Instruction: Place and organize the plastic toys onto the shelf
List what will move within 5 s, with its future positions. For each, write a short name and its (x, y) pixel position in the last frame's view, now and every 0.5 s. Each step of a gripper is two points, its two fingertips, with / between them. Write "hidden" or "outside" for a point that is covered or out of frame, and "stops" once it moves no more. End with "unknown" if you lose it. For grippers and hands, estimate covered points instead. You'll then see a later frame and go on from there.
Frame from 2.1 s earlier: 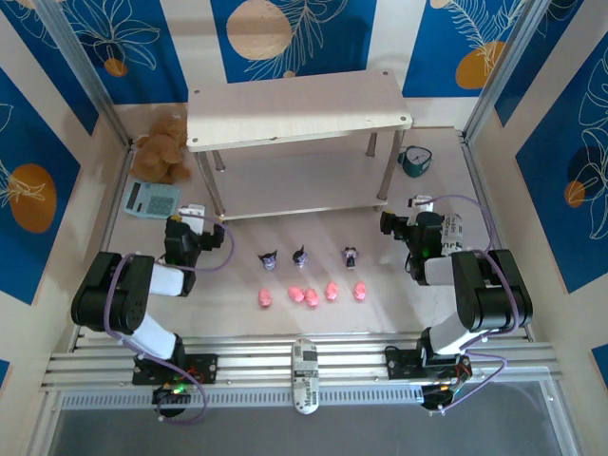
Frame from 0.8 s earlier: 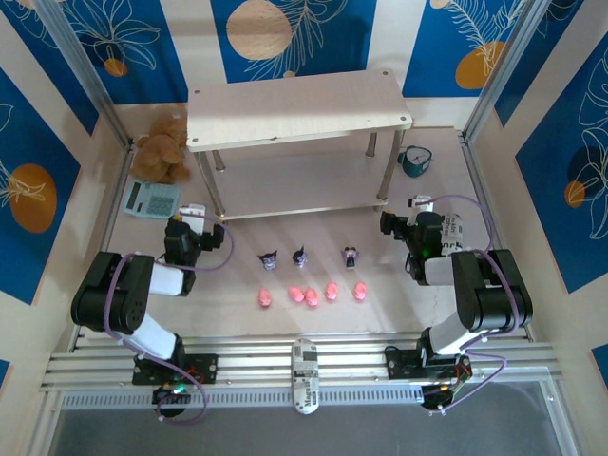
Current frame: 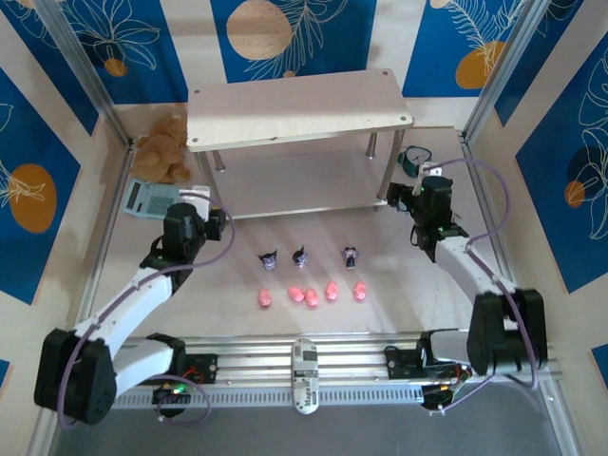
dark figurine with pink bows: (351, 256) (351, 256) (351, 256) (351, 256) (351, 256) (349, 241) (346, 213) (344, 196) (345, 191) stops
robot's left gripper: (204, 206)/(219, 208) (210, 233)/(227, 234) (212, 238)/(228, 240) stops
robot's right gripper: (395, 186)/(420, 189) (353, 246)/(380, 247) (345, 258)/(367, 258) (345, 256)/(362, 257) (346, 257)/(356, 257) (346, 252)/(355, 251) (343, 207)/(351, 207) (342, 200)/(350, 199) (343, 191)/(351, 190) (342, 189)/(355, 188) (339, 190)/(359, 187)

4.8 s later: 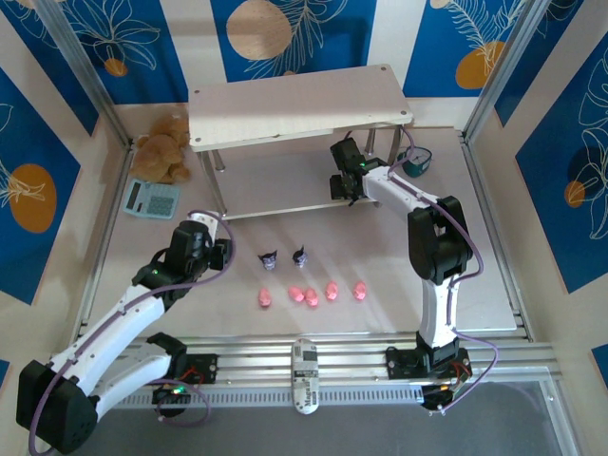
purple figurine with black ears: (269, 260) (269, 260) (269, 260) (269, 260) (269, 260) (269, 260) (268, 254) (266, 231) (261, 209) (256, 196) (258, 196)
robot's left gripper: (211, 240)/(227, 242) (211, 239)/(227, 242) (240, 251)/(256, 259) (255, 260)/(271, 268) (257, 259)/(273, 268) (261, 257)/(272, 263) (267, 257)/(272, 260) (265, 241)/(270, 244) (254, 207)/(259, 210) (253, 199)/(258, 202) (253, 197)/(259, 200)
robot's right gripper: (340, 190)/(358, 188) (341, 191)/(362, 189) (346, 220)/(369, 218) stops

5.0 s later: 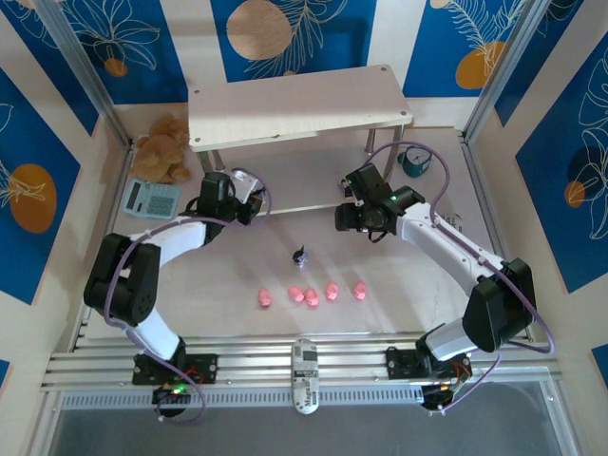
purple figurine with black ears: (258, 196) (259, 193) (260, 192) (260, 191) (260, 190) (260, 190) (257, 182) (257, 178) (257, 177) (257, 174) (258, 163)
robot's left gripper: (253, 197)/(259, 200) (255, 193)/(260, 196) (256, 194)/(261, 197) (256, 192)/(261, 195) (256, 192)/(262, 196) (253, 192)/(264, 199) (252, 192)/(263, 200) (245, 181)/(259, 185) (240, 181)/(255, 184) (242, 184)/(257, 186) (252, 185)/(254, 185)

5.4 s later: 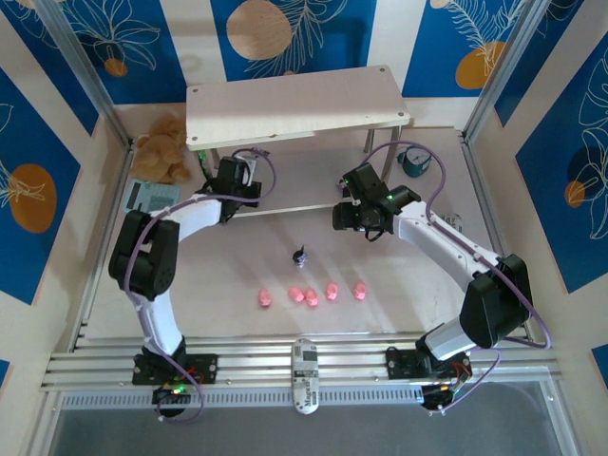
two-tier wooden shelf: (298, 142) (298, 142) (298, 142) (298, 142) (298, 142) (298, 142) (298, 142) (298, 142) (305, 142) (316, 143) (327, 144)
dark figurine with pink bows: (345, 188) (345, 188) (345, 188) (345, 188) (345, 188) (345, 188) (345, 188) (345, 188) (351, 189) (361, 190) (371, 191)
robot's left gripper: (254, 189)/(255, 189) (251, 192)/(252, 192) (247, 201)/(248, 201) (177, 187)/(179, 187) (156, 189)/(164, 185) (170, 172)/(178, 168) (174, 161)/(181, 157) (177, 154)/(184, 150) (183, 152)/(190, 148) (194, 149)/(202, 146) (207, 149)/(214, 146)
robot's right gripper: (341, 220)/(364, 219) (340, 222)/(363, 221) (347, 215)/(370, 216) (352, 212)/(376, 213) (377, 199)/(400, 205) (381, 194)/(403, 202) (387, 177)/(408, 183) (383, 167)/(400, 172) (392, 166)/(392, 166) (397, 166)/(397, 166) (419, 170)/(420, 170)

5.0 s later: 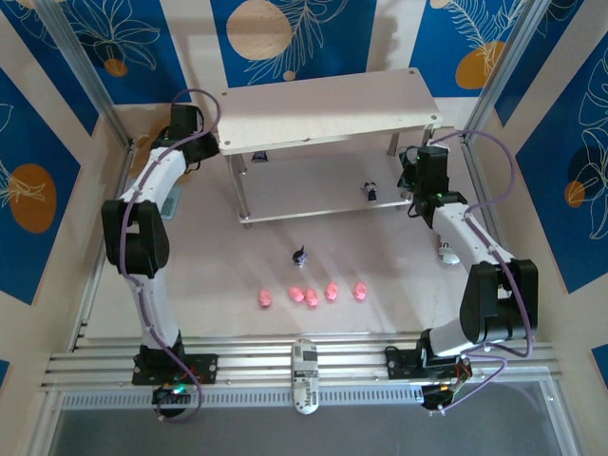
two-tier wooden shelf: (327, 144) (337, 147) (347, 149) (353, 151) stops
dark figurine with pink bows: (371, 191) (380, 194) (389, 196) (394, 198) stops
robot's left gripper: (206, 149)/(214, 146) (208, 148)/(216, 145) (219, 144)/(229, 141) (228, 149)/(244, 145) (237, 151)/(254, 147) (245, 148)/(262, 144) (251, 149)/(268, 146) (253, 154)/(267, 151) (257, 153)/(264, 152) (244, 164)/(251, 163) (229, 160)/(237, 160)
robot's right gripper: (419, 170)/(420, 170) (439, 175)/(439, 176) (445, 177)/(446, 178) (444, 168)/(459, 176) (443, 169)/(458, 178) (441, 171)/(456, 179) (446, 171)/(460, 180) stops

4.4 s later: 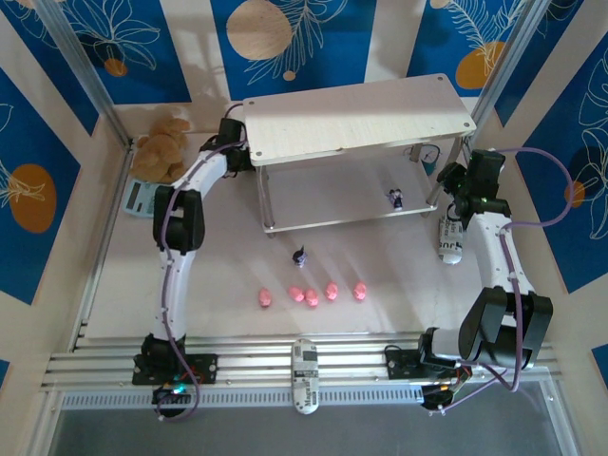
two-tier wooden shelf: (355, 153) (355, 153) (355, 153) (346, 152) (335, 151) (323, 150) (312, 151) (305, 152) stops
dark figurine with pink bows: (396, 199) (396, 199) (396, 199) (388, 198) (378, 197) (369, 196) (358, 198) (351, 200) stops
robot's left gripper: (247, 163)/(254, 162) (232, 159)/(240, 159) (217, 185)/(225, 184) (213, 187)/(221, 186) (212, 187)/(220, 186) (203, 187)/(211, 186) (184, 196)/(193, 194) (179, 211)/(188, 210) (217, 254)/(225, 254) (236, 269)/(245, 270) (238, 273)/(248, 273)
robot's right gripper: (450, 173)/(462, 184) (446, 174)/(459, 184) (444, 173)/(453, 179) (443, 169)/(446, 171) (437, 168)/(438, 169) (414, 172)/(415, 173) (401, 175)/(401, 175) (395, 180)/(407, 182) (404, 190)/(419, 192) (403, 194)/(417, 197) (404, 195)/(418, 197)

